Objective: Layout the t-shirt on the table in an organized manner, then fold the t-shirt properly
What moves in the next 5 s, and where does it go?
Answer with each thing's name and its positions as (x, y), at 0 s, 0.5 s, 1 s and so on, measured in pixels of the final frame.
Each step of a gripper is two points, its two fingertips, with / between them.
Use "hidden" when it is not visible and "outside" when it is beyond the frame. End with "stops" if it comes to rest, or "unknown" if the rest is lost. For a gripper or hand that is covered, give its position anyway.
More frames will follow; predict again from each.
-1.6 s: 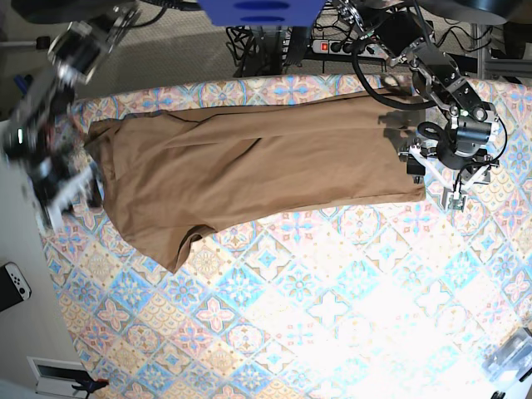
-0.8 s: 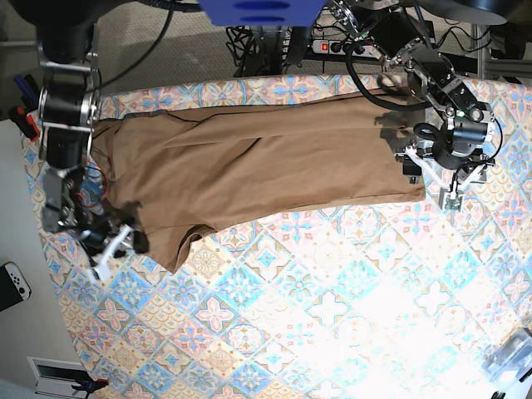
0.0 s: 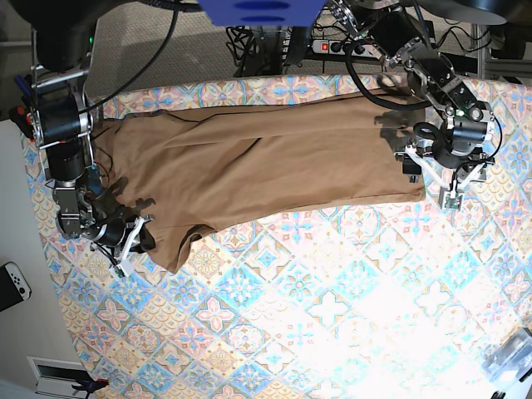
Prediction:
robot's left gripper: (451, 190)/(416, 186) (452, 190)/(416, 186) (450, 188)/(415, 184) (449, 188)/(414, 184) (449, 188)/(413, 184) (449, 188)/(413, 184) (446, 187)/(411, 183) (442, 183)/(408, 179) (443, 185)/(408, 181) (444, 215)/(411, 212) (439, 194)/(410, 191)
robot's right gripper: (150, 224)/(146, 226) (148, 224)/(147, 224) (143, 213)/(143, 213) (136, 210)/(135, 210) (139, 199)/(130, 203) (146, 197)/(124, 208) (128, 246)/(104, 256) (142, 219)/(122, 227) (151, 215)/(131, 222) (162, 211)/(147, 218) (161, 210)/(147, 217)

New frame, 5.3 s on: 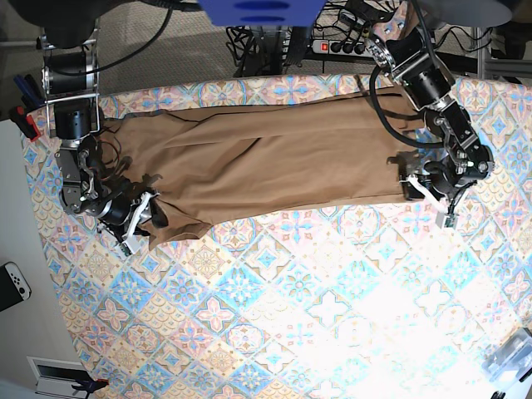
brown t-shirt: (249, 163) (247, 165) (246, 167) (246, 158) (248, 148) (250, 141) (251, 139) stops
robot's left gripper: (431, 199)/(409, 198) (418, 198)/(417, 198) (428, 205)/(427, 205) (435, 176)/(434, 176) (430, 167)/(429, 167) (430, 149)/(429, 149) (425, 139)/(424, 138) (419, 136)/(414, 134) (434, 134)/(411, 130) (428, 133)/(407, 131) (433, 114)/(415, 116)
robot's right gripper: (160, 211)/(148, 217) (153, 214)/(153, 214) (162, 241)/(161, 242) (131, 223)/(130, 224) (114, 193)/(113, 194) (119, 171)/(118, 171) (113, 159)/(112, 160) (125, 153)/(113, 157) (131, 145)/(111, 152) (131, 145)/(111, 151) (132, 138)/(112, 144)

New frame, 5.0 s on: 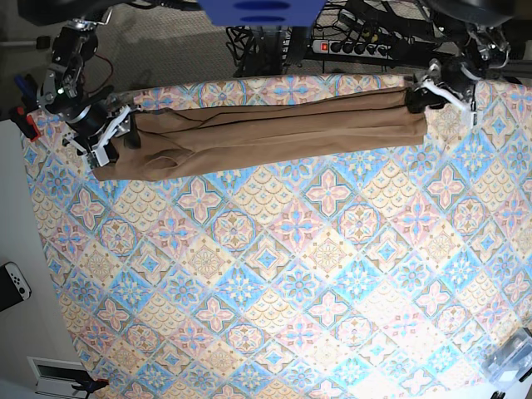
brown t-shirt: (252, 136) (257, 140) (261, 143) (258, 145) (242, 145) (226, 144) (219, 143) stops
robot's left gripper: (433, 114)/(415, 116) (406, 126)/(394, 126) (417, 144)/(414, 144) (404, 170)/(400, 169) (332, 167)/(328, 165) (249, 172)/(246, 169) (240, 161)/(228, 151) (249, 186)/(237, 175) (260, 145)/(260, 145) stops
robot's right gripper: (132, 138)/(112, 144) (132, 137)/(112, 144) (132, 137)/(112, 144) (132, 138)/(112, 144) (132, 138)/(112, 144) (134, 137)/(114, 143) (134, 137)/(114, 143) (134, 137)/(114, 143) (134, 137)/(114, 143) (131, 154)/(110, 161) (118, 152)/(95, 152)

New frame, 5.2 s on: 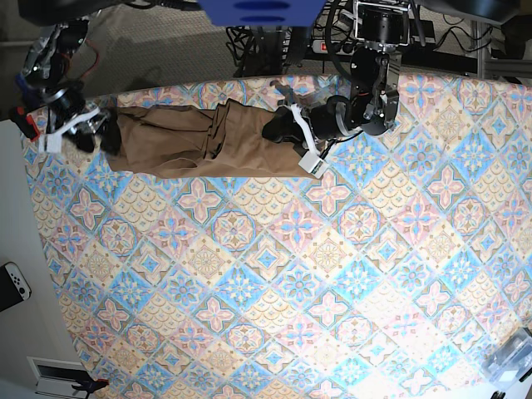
brown t-shirt: (217, 143) (217, 143) (217, 143) (204, 158) (197, 167) (202, 170) (216, 169) (227, 168) stops
robot's left gripper: (263, 146)/(262, 145) (263, 146)/(262, 145) (263, 146)/(263, 145) (263, 167)/(263, 166) (276, 165)/(276, 165) (275, 165)/(275, 164) (274, 163)/(273, 162) (270, 158)/(269, 158) (266, 159)/(266, 159) (295, 159)/(294, 159) (305, 161)/(304, 161)
robot's right gripper: (119, 143)/(98, 141) (146, 133)/(127, 131) (160, 127)/(155, 127) (131, 158)/(128, 159) (103, 188)/(99, 190) (145, 167)/(141, 169) (172, 160)/(169, 163) (195, 166)/(191, 169) (218, 167)/(214, 172) (236, 154)/(220, 179) (269, 147)/(259, 171)

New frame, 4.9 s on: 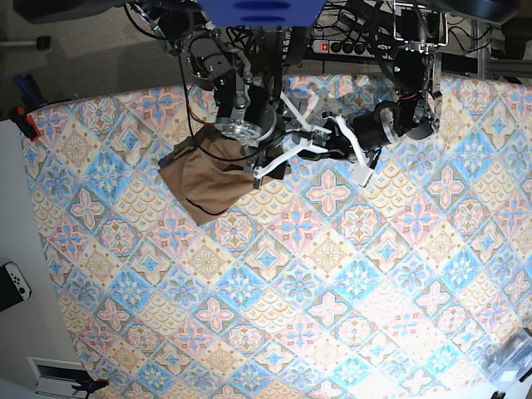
robot's left gripper: (305, 161)/(304, 161) (306, 160)/(305, 160) (274, 172)/(273, 171) (220, 170)/(219, 169) (253, 161)/(252, 161) (248, 178)/(247, 178) (283, 149)/(283, 148) (308, 92)/(307, 92) (330, 50)/(330, 50) (335, 37)/(334, 37) (331, 24)/(331, 24)
robot's right gripper: (273, 138)/(262, 166) (267, 175)/(267, 175) (210, 194)/(210, 194) (210, 181)/(210, 181) (221, 162)/(221, 162) (200, 211)/(200, 211) (117, 152)/(117, 152) (91, 96)/(91, 96) (99, 38)/(99, 38) (131, 29)/(131, 29) (147, 34)/(147, 34)

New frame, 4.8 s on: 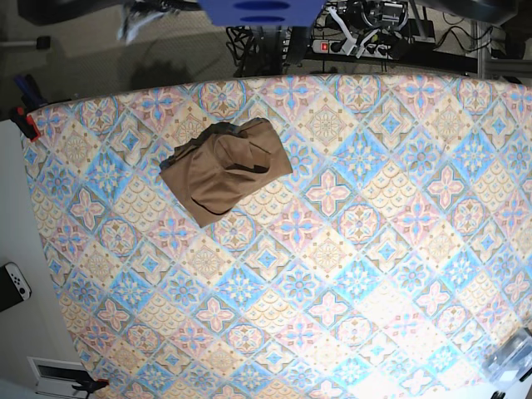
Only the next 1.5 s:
robot's left gripper: (331, 30)/(331, 30) (351, 30)/(351, 30) (364, 24)/(363, 24) (364, 33)/(363, 33)
robot's right gripper: (158, 13)/(158, 13) (173, 5)/(173, 5) (150, 12)/(150, 12) (160, 13)/(160, 13)

